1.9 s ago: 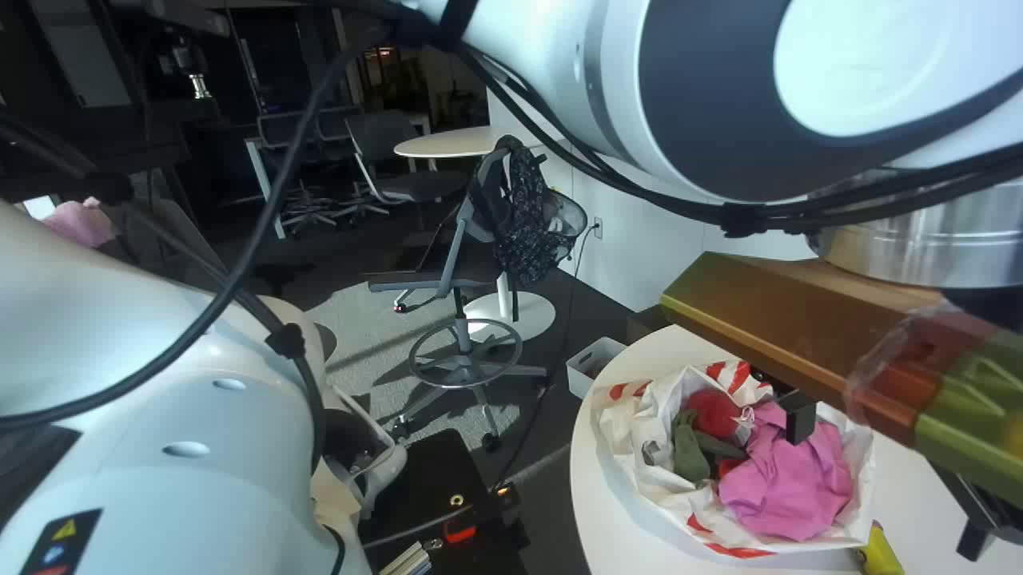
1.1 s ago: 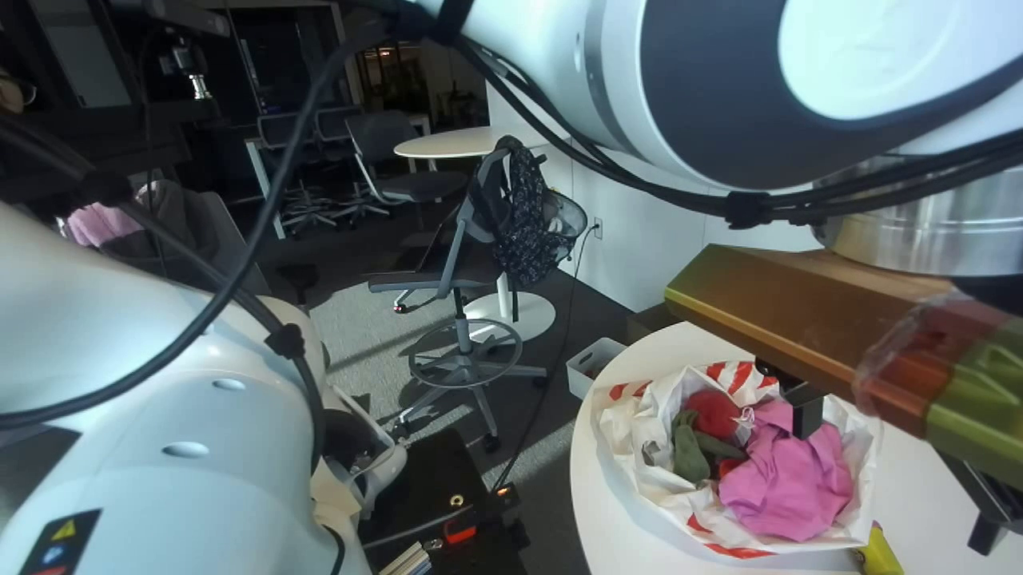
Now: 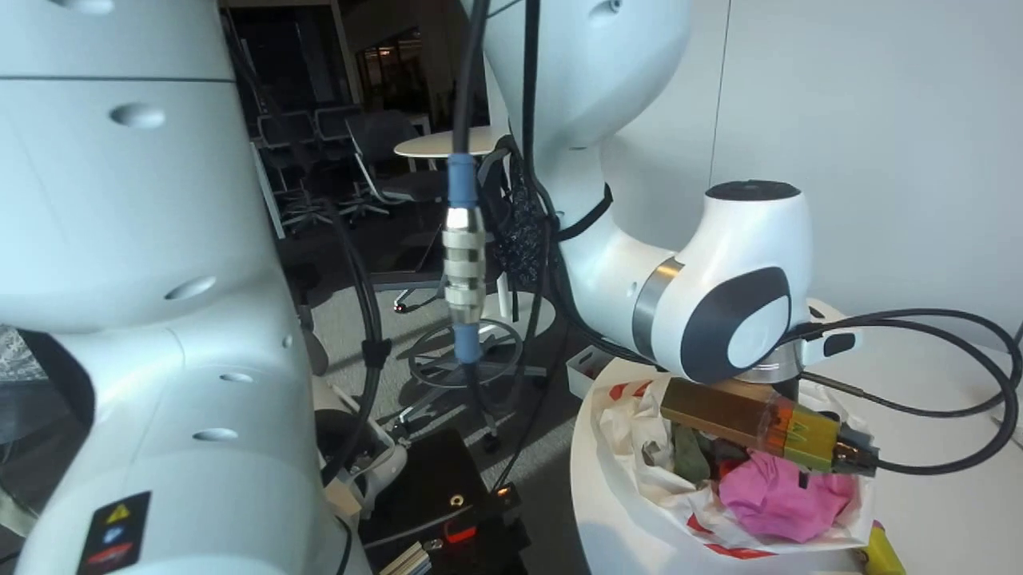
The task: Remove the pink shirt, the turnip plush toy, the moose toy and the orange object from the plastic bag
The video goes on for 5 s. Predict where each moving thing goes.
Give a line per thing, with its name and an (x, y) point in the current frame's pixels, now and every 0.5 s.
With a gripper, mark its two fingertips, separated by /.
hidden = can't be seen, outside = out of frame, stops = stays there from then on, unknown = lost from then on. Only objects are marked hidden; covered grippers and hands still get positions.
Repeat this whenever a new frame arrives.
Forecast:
pink shirt: (786, 476) (787, 483) (788, 489) (788, 493) (788, 461) (859, 428) (986, 414) hidden hidden hidden hidden
gripper: (799, 479)/(717, 451) (786, 446)/(718, 422) (813, 462)/(746, 438) (804, 479)/(769, 464) (785, 463)/(772, 457) (843, 393)/(827, 388) outside outside outside outside (977, 535)/(866, 485)

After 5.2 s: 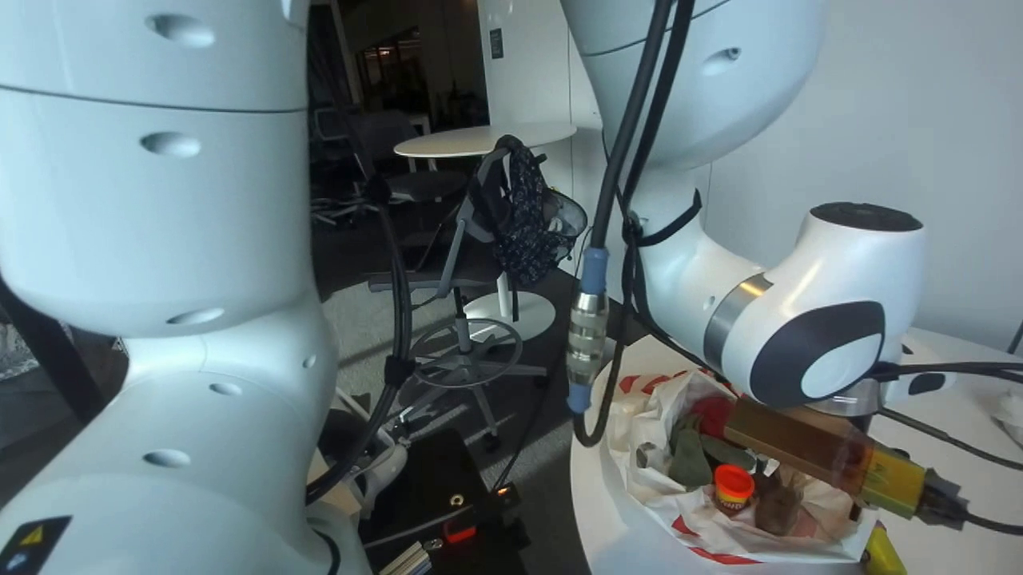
red turnip plush with green leaves: (708, 439) (708, 439) (708, 439) (708, 439) (713, 442) (719, 445) (761, 433) (849, 403) hidden hidden hidden
gripper: (852, 510)/(764, 471) (751, 474)/(682, 451) (732, 443)/(670, 434) (752, 436)/(691, 440) (739, 451)/(696, 453) (728, 456)/(718, 456) (763, 431)/(753, 431) (863, 391)/(849, 389) outside outside outside

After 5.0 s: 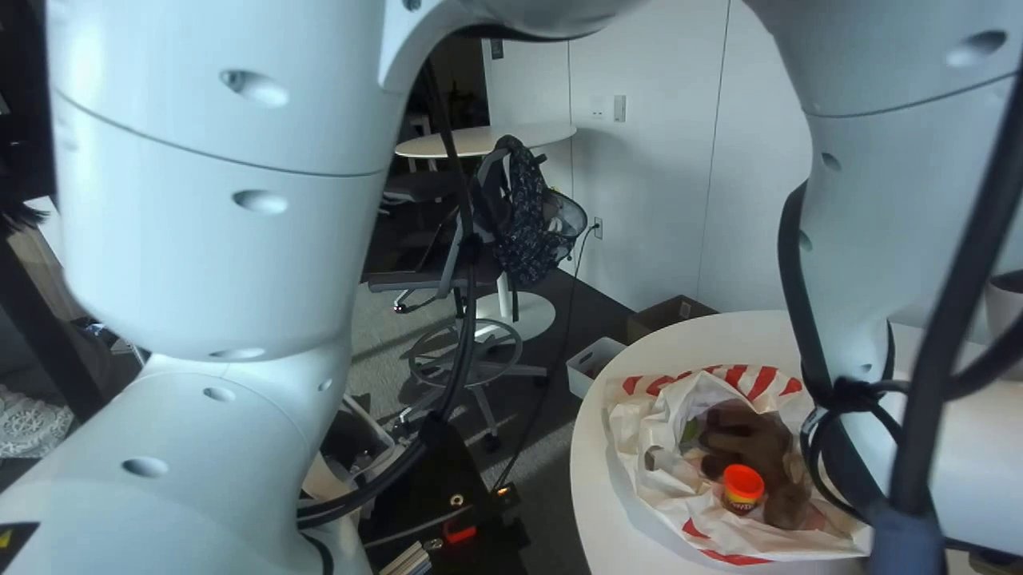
gripper: outside outside outside/(941, 511) (847, 474)/(764, 454) (811, 462)/(739, 439) (818, 482)/(748, 452) (838, 494)/(771, 457) (831, 502)/(768, 462) (805, 491)/(771, 470) (793, 484)/(787, 480) (822, 463)/(815, 459)

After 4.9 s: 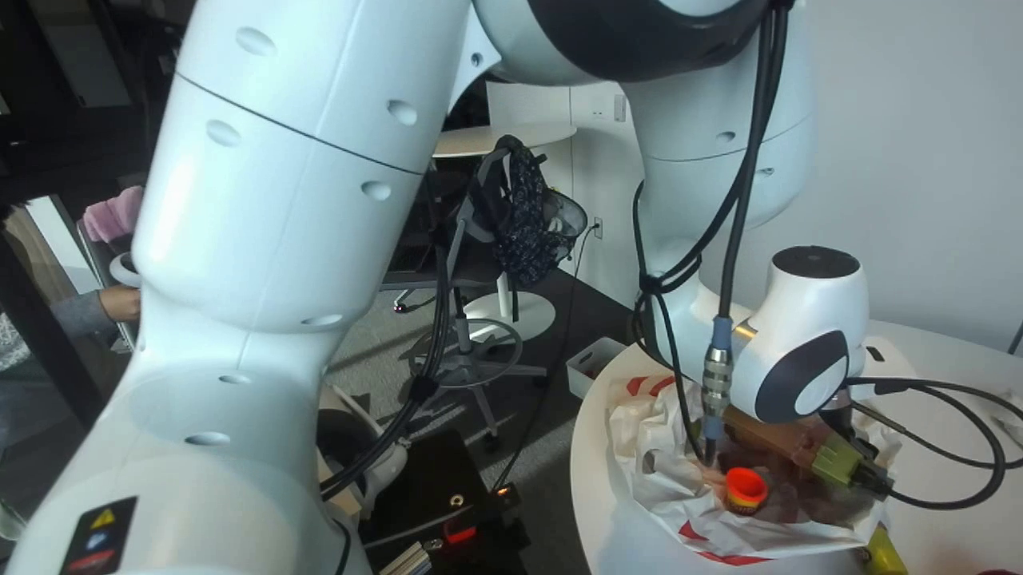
brown moose plush: (762, 465) (777, 477) (791, 489) (943, 530) hidden hidden hidden hidden hidden hidden hidden
orange-lidded Play-Doh tub: (745, 492) (747, 498) (749, 505) (750, 506) (750, 506) (750, 506) (750, 506) (750, 506) (750, 506) (756, 508) (764, 510)
gripper: (813, 468)/(806, 464) (866, 447)/(857, 443) (794, 482)/(785, 476) outside outside outside outside/(992, 512) (839, 500)/(756, 460) (785, 510)/(710, 478) (803, 522)/(729, 494) (804, 531)/(732, 502)

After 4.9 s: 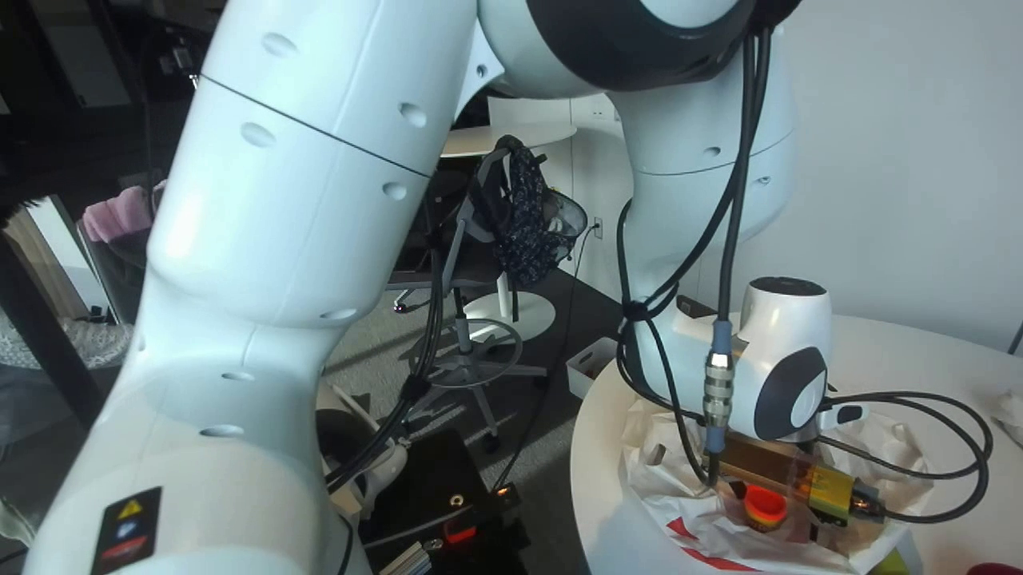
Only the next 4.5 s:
orange-lidded Play-Doh tub: (764, 510) (762, 510) (762, 506) (780, 508) (884, 567) hidden hidden hidden hidden hidden
gripper: (809, 531)/(736, 502) (792, 531)/(724, 503) (774, 517)/(739, 503) (795, 528)/(753, 509) outside outside outside outside outside outside/(874, 561)

